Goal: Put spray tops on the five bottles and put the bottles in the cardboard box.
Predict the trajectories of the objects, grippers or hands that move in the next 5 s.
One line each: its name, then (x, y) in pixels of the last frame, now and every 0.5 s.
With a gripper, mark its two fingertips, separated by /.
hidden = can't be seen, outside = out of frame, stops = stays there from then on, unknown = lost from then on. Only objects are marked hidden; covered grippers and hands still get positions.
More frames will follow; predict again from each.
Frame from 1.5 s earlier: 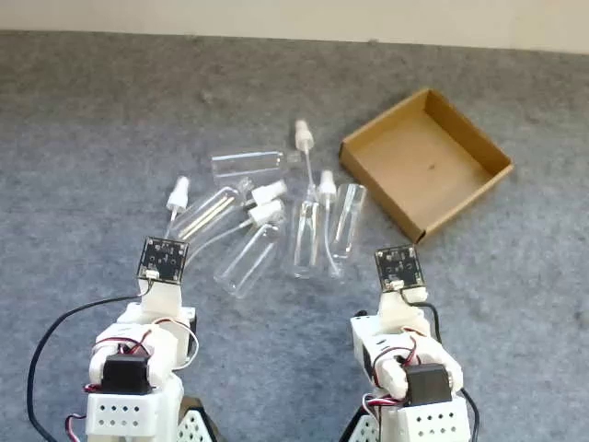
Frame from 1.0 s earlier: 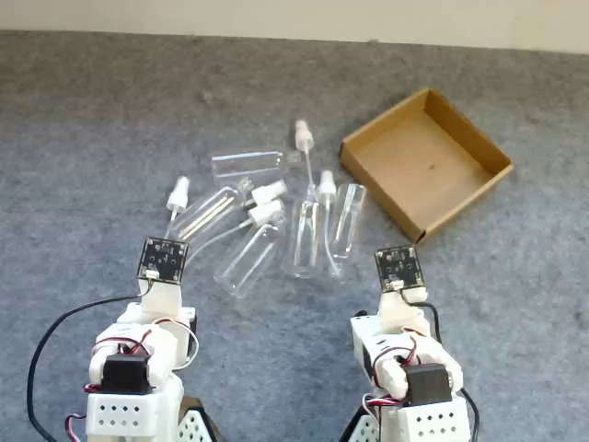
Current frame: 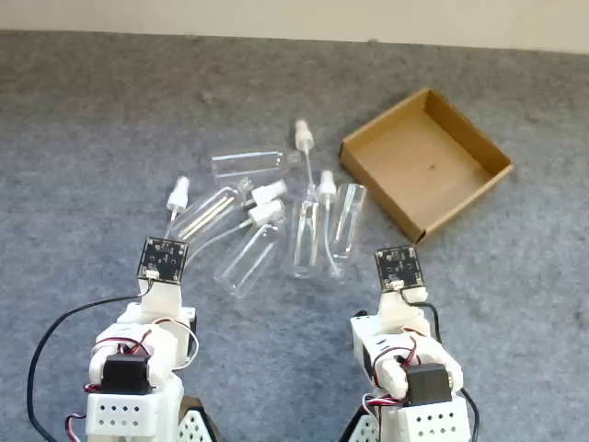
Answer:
right gripper: (362, 312)/(382, 309) (361, 304)/(382, 300) (361, 295)/(381, 290) (361, 284)/(381, 279) (366, 269)/(387, 265) (394, 258)/(415, 258) (421, 248)/(444, 250) (417, 226)/(441, 227) (412, 204)/(438, 204) (333, 184)/(359, 180) (296, 204)/(324, 200)

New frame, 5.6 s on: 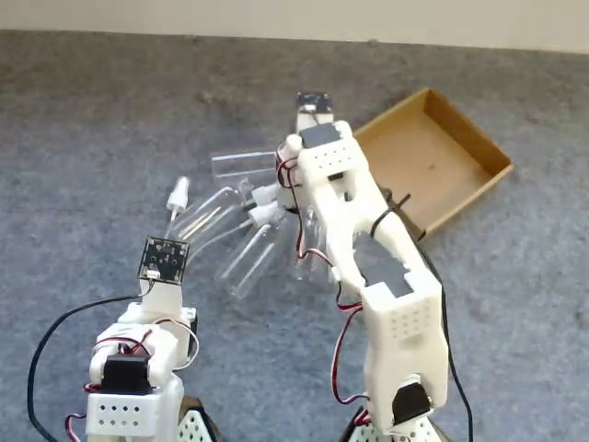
clear plastic bottle: (308, 236) (308, 236) (307, 236) (304, 236) (303, 236) (302, 236) (302, 236) (303, 229) (304, 218) (308, 216) (316, 229)
right gripper: (294, 214)/(328, 212) (289, 217)/(328, 216) (290, 230)/(329, 228) (286, 227)/(326, 226) (284, 215)/(324, 214) (284, 226)/(322, 223) (284, 237)/(319, 233) (286, 233)/(318, 227) (288, 219)/(318, 210) (291, 222)/(321, 208) (294, 245)/(324, 227)

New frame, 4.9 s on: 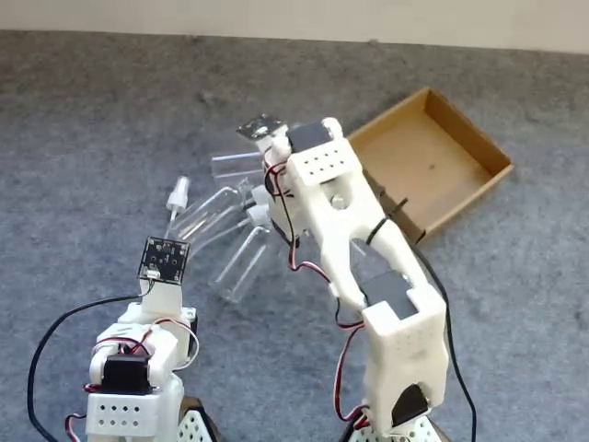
clear plastic bottle: (316, 227) (319, 237) (322, 247) (320, 253) (312, 256) (304, 246) (300, 221) (307, 218) (327, 210) (341, 211) (352, 216)
white spray top with tube: hidden hidden hidden (329, 250) hidden hidden (324, 283) (318, 283) stops
left gripper: (166, 311)/(177, 312) (166, 311)/(177, 312) (166, 311)/(177, 312) (166, 311)/(177, 312) (166, 311)/(177, 312) (166, 311)/(177, 312) (166, 311)/(177, 312) (166, 311)/(177, 312) (166, 311)/(177, 312) (161, 299)/(177, 307) (156, 284)/(177, 300)
right gripper: (295, 243)/(325, 226) (290, 252)/(322, 233) (286, 260)/(320, 240) (283, 266)/(318, 247) (283, 269)/(318, 253) (281, 258)/(316, 245) (281, 232)/(314, 219) (290, 230)/(322, 215) (307, 221)/(345, 205) (319, 224)/(359, 210) (330, 230)/(370, 220)

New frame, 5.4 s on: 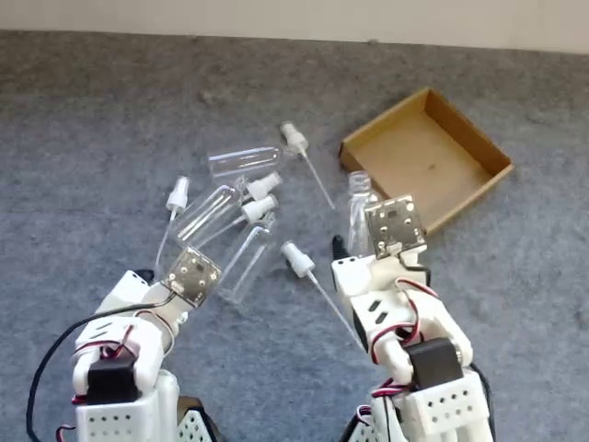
clear plastic bottle: (362, 219) (357, 223) (353, 228) (350, 230) (350, 230) (350, 230) (350, 230) (350, 230) (350, 230) (341, 233) (341, 233)
clear plastic bottle: (208, 212) hidden hidden hidden (208, 212) (205, 211) (197, 207) (189, 203) (183, 198) stops
white spray top with tube: (234, 225) (234, 225) (234, 225) (234, 225) (234, 225) (232, 224) (228, 224) (225, 224) (221, 224) stops
white spray top with tube: (238, 203) (238, 203) (238, 203) (238, 203) (238, 203) (238, 201) (239, 194) (246, 186) (256, 180) stops
white spray top with tube: (172, 217) hidden hidden hidden (170, 217) (158, 218) (145, 217) (133, 209) (121, 198) stops
left gripper: (152, 272)/(177, 295) (176, 239)/(197, 266) (199, 206)/(216, 238) (225, 187)/(239, 220) (246, 189)/(257, 218) (248, 193)/(260, 219) (247, 195)/(259, 220) (246, 185)/(257, 209) (245, 169)/(257, 193) (245, 153)/(262, 178) (237, 173)/(252, 199)
right gripper: (338, 235)/(379, 227) (334, 237)/(376, 229) (330, 239)/(372, 231) (328, 240)/(370, 232) (328, 240)/(370, 232) (328, 240)/(370, 232) (328, 240)/(370, 232) (328, 240)/(370, 232) (328, 240)/(370, 232) (317, 244)/(362, 234) (317, 244)/(362, 234)

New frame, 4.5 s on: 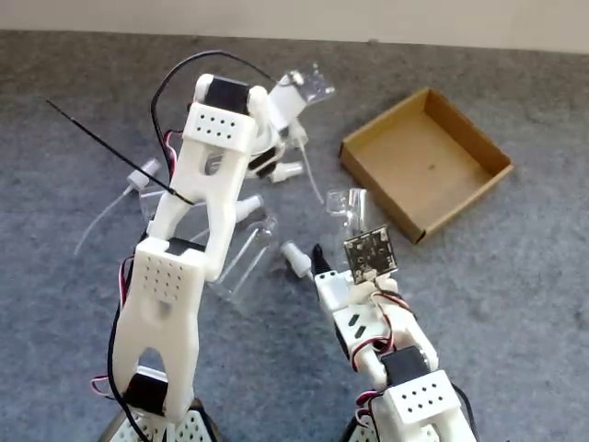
clear plastic bottle: (341, 233) (341, 233) (341, 233) (341, 233) (341, 233) (340, 233) (333, 227) (304, 227) stops
white spray top with tube: (221, 224) (219, 225) (217, 226) (217, 225) (214, 217) (212, 199) (215, 174) (217, 144) (255, 117) (271, 96) (277, 84)
left gripper: (245, 153)/(262, 178) (237, 173)/(252, 199) (238, 200)/(251, 223) (240, 203)/(251, 223) (239, 196)/(248, 214) (239, 169)/(250, 185) (238, 134)/(253, 146) (225, 103)/(244, 112) (242, 72)/(266, 74) (248, 49)/(275, 47) (255, 34)/(282, 33)
right gripper: (317, 244)/(362, 234) (317, 244)/(362, 234) (317, 244)/(362, 234) (317, 244)/(362, 234) (317, 244)/(362, 234) (316, 244)/(361, 234) (309, 234)/(356, 223) (276, 228)/(326, 212) stops

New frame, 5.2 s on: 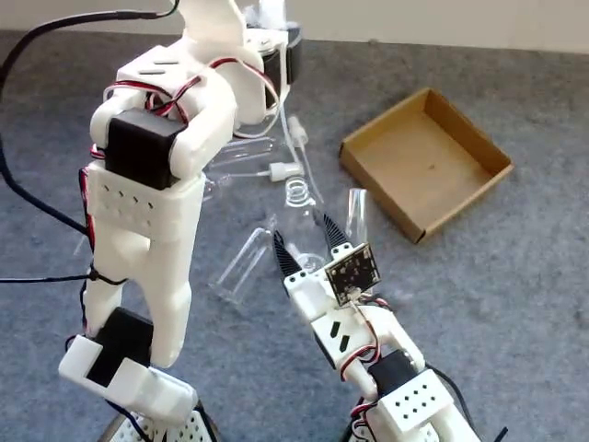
white spray top with tube: (281, 80) (281, 90) (284, 103) (296, 125) (309, 148) (313, 168) (311, 188) (308, 201) (305, 209) (299, 216) (298, 221)
left gripper: (259, 29)/(286, 29) (259, 38)/(286, 37) (263, 49)/(290, 49) (283, 75)/(310, 77) (303, 100)/(329, 106) (309, 126)/(334, 133) (305, 153)/(328, 160) (300, 172)/(322, 179) (294, 187)/(317, 194) (287, 194)/(310, 204) (285, 200)/(309, 211)

